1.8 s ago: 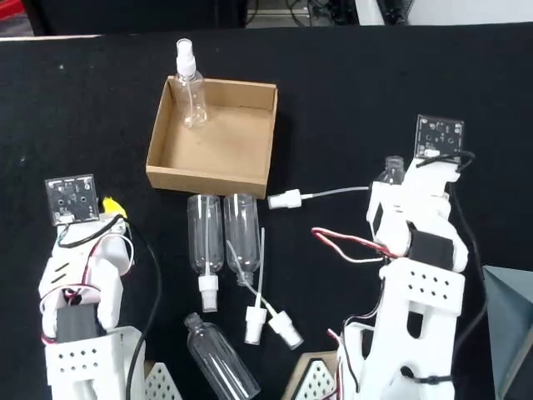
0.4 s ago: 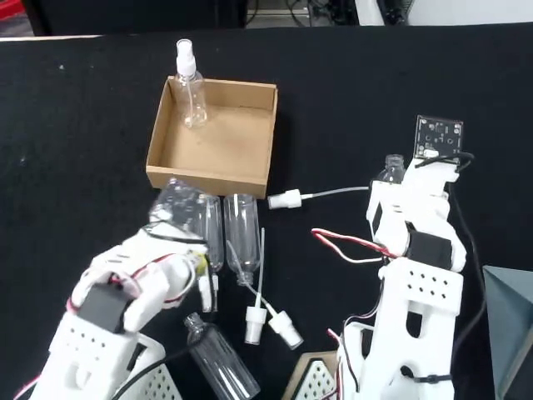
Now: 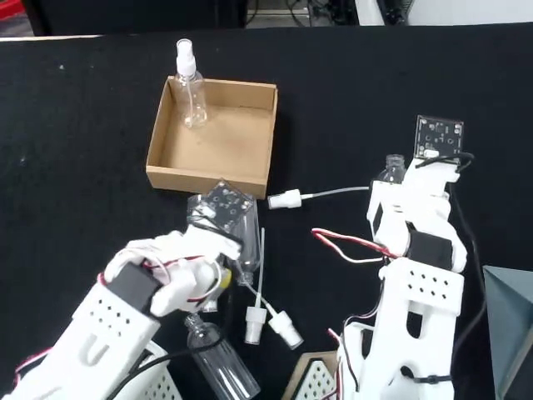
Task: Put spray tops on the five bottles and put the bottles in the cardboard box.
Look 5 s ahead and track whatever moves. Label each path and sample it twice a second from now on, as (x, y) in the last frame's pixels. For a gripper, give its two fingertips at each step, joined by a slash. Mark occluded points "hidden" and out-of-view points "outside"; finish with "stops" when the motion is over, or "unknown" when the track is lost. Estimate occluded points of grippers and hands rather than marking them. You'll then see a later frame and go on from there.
clear plastic bottle: (389, 200) (401, 203) (422, 202) (435, 188) (447, 173) (460, 158) (459, 161) (456, 162) (452, 162) (452, 162) (449, 165)
clear bottle with white spray top: (207, 248) (207, 248) (207, 248) (207, 248) (207, 248) (207, 248) (207, 248) (202, 248) (196, 248) (191, 249) (180, 250)
clear plastic bottle: (242, 238) (242, 238) (242, 238) (242, 238) (242, 238) (242, 238) (242, 238) (238, 239) (231, 242) (226, 243) (216, 244)
white spray top with tube: (257, 305) (257, 305) (259, 306) (260, 305) (260, 305) (261, 304) (261, 304) (261, 305) (261, 307) (254, 311) (240, 316)
left gripper: (225, 261)/(232, 266) (249, 281)/(255, 288) (266, 295)/(272, 307) (269, 301)/(274, 315) (272, 306)/(276, 323) (276, 312)/(279, 332) (274, 315)/(277, 339) (272, 316)/(275, 339) (270, 315)/(272, 336) (265, 316)/(267, 335) (257, 316)/(261, 334)
right gripper: (376, 190)/(406, 193) (387, 193)/(417, 198) (410, 191)/(440, 199) (422, 176)/(453, 184) (434, 161)/(466, 169) (446, 146)/(479, 154) (445, 148)/(478, 157) (443, 149)/(475, 157) (439, 149)/(471, 157) (438, 150)/(471, 158) (436, 152)/(468, 160)

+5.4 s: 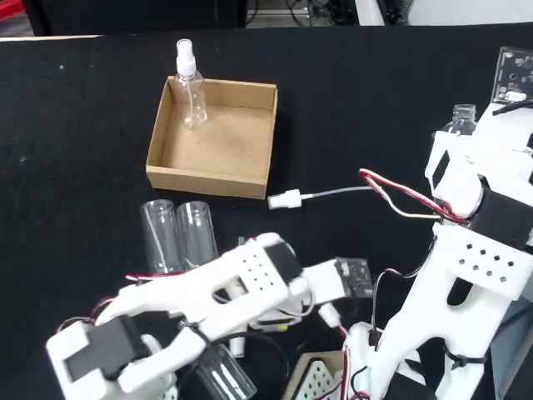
clear plastic bottle: (449, 165) (446, 168) (442, 175) (430, 182) (425, 185) stops
white spray top with tube: hidden hidden (277, 296) (278, 301) (279, 303) (279, 304) (281, 307) hidden hidden hidden hidden
clear bottle with white spray top: (166, 252) (158, 253) stops
clear plastic bottle: (199, 244) (190, 242) (189, 241) (196, 237) (199, 236) (199, 236) (199, 236) (196, 237) (194, 238) (192, 239) (190, 241)
left gripper: (257, 307)/(261, 323) (261, 301)/(265, 314) (268, 293)/(273, 303) (274, 280)/(279, 288) (274, 277)/(279, 286) (276, 292)/(284, 310) (278, 299)/(284, 321) (276, 302)/(283, 324) (275, 306)/(281, 327) (272, 308)/(277, 325) (269, 309)/(274, 324)
right gripper: (436, 152)/(468, 160) (433, 155)/(466, 163) (428, 163)/(460, 169) (416, 170)/(449, 176) (411, 173)/(443, 178) stops

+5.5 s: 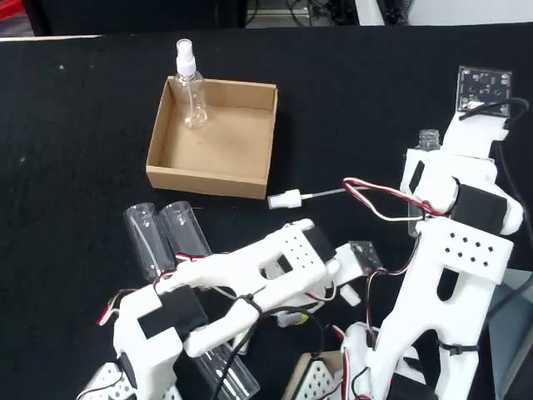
clear plastic bottle: (422, 188) (422, 188) (422, 188) (422, 188) (418, 190) (406, 191) (388, 191) (366, 190) (344, 190) (316, 189) (302, 188)
white spray top with tube: (254, 310) (250, 318) hidden hidden hidden (256, 191) (237, 183) (207, 171) (177, 158) (173, 153) (173, 151)
clear plastic bottle: (187, 242) (186, 249) (182, 242) (184, 242) (183, 240) (194, 240) (199, 240) stops
left gripper: (266, 311)/(271, 323) (263, 313)/(266, 323) (283, 273)/(287, 282) (290, 245)/(296, 253) (282, 214)/(290, 221) (265, 191)/(276, 198) (239, 173)/(254, 178) (207, 158)/(225, 160) (175, 143)/(196, 143) (171, 136)/(192, 134) (170, 133)/(190, 131)
right gripper: (408, 176)/(441, 181) (408, 176)/(441, 181) (408, 176)/(441, 181) (408, 176)/(440, 181) (404, 179)/(436, 183) (391, 180)/(423, 183) (372, 182)/(405, 182) (349, 185)/(383, 182) (327, 188)/(361, 182) (299, 190)/(333, 180) (284, 192)/(319, 179)

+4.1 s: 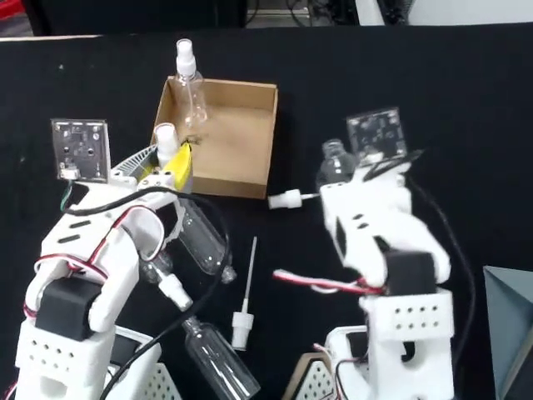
clear plastic bottle: (340, 190) (311, 188) (300, 188) (288, 192) (281, 193) (265, 204) (256, 211) (250, 215) (245, 218) stops
white spray top with tube: (171, 156) (173, 152) (173, 151) (153, 144) (122, 137) (110, 136) (111, 138) (119, 142) (127, 145) (137, 149) (147, 153)
left gripper: (169, 140)/(191, 139) (172, 135)/(192, 133) (170, 132)/(190, 130) (145, 128)/(163, 120) (111, 125)/(127, 114) (100, 124)/(115, 112) (101, 126)/(115, 113) (109, 130)/(124, 118) (117, 133)/(132, 122) (128, 137)/(142, 125) (139, 140)/(153, 128)
right gripper: (322, 188)/(356, 182) (293, 191)/(327, 180) (282, 193)/(316, 179) (271, 198)/(304, 183) (264, 200)/(297, 183) (250, 211)/(280, 192) (241, 218)/(270, 197) (235, 222)/(264, 200) (229, 226)/(259, 203) stops

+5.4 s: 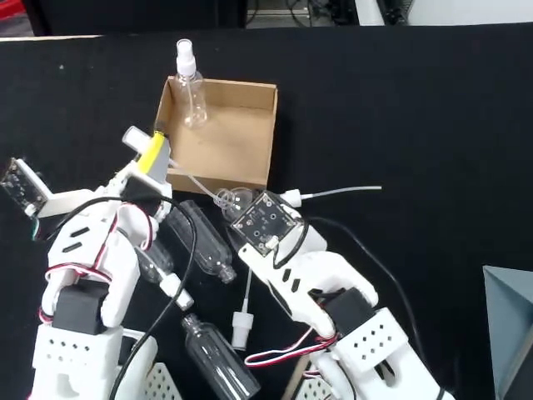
clear plastic bottle: (244, 219) (243, 218) (243, 218) (242, 217) (242, 216) (242, 214) (242, 213) (242, 212) (243, 208) (242, 201) (238, 198)
white spray top with tube: (157, 153) (187, 167) (196, 170) (200, 172) (202, 174) (214, 183) (221, 187) (222, 188) (221, 187) (218, 177) (213, 174)
left gripper: (147, 138)/(162, 126) (181, 152)/(197, 143) (190, 157)/(208, 148) (195, 159)/(214, 151) (197, 160)/(217, 154) (209, 170)/(231, 166) (209, 178)/(245, 179) (185, 170)/(235, 165) (157, 161)/(216, 147) (129, 155)/(187, 135) (127, 156)/(185, 135)
right gripper: (228, 227)/(257, 203) (227, 225)/(256, 202) (226, 224)/(256, 201) (225, 224)/(256, 200) (224, 221)/(255, 198) (223, 219)/(254, 196) (223, 217)/(254, 193) (222, 215)/(254, 190) (221, 211)/(254, 186) (217, 202)/(252, 176) (212, 199)/(247, 172)

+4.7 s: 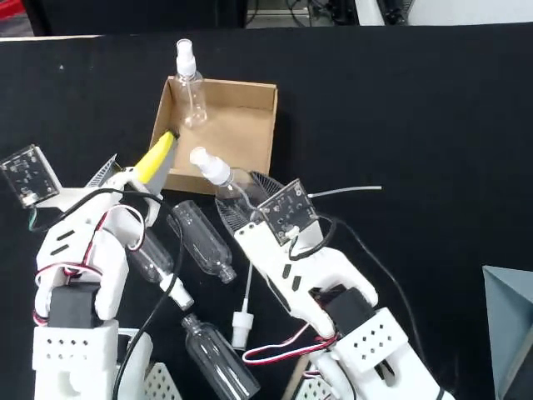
white spray top with tube: (217, 173) (211, 175) (224, 183) (223, 188) stops
left gripper: (117, 153)/(175, 131) (134, 157)/(192, 138) (157, 160)/(213, 148) (157, 161)/(213, 149) (134, 160)/(192, 143) (89, 156)/(144, 134) (84, 168)/(139, 146) (85, 168)/(138, 149) (90, 173)/(137, 152) (99, 182)/(140, 161) (103, 183)/(143, 162)

